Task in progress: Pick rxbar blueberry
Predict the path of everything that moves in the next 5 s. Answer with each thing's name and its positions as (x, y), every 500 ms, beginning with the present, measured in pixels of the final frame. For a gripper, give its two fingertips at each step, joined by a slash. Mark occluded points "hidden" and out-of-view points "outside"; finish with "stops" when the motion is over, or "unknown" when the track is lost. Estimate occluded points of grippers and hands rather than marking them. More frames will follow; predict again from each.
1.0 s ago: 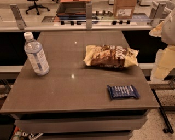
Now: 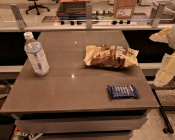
robot gripper: (150, 38)/(156, 85) (144, 44)/(151, 91) (137, 51)/(143, 97) (136, 56)/(140, 100) (134, 62)/(138, 104) (131, 67)/(137, 108) (130, 70)/(136, 110) (128, 72)/(135, 111) (122, 74)/(129, 109) (121, 75)/(127, 106) (120, 79)/(123, 99)

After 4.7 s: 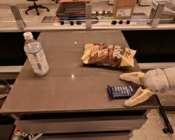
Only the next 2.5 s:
blue rxbar snack bar: (123, 92) (123, 90) (123, 88) (122, 84) (123, 74) (124, 67)
robot gripper: (120, 77)/(126, 104) (120, 81)/(122, 96) (119, 81)/(121, 93) (119, 77)/(121, 89) (120, 67)/(122, 79) (121, 60)/(123, 72)

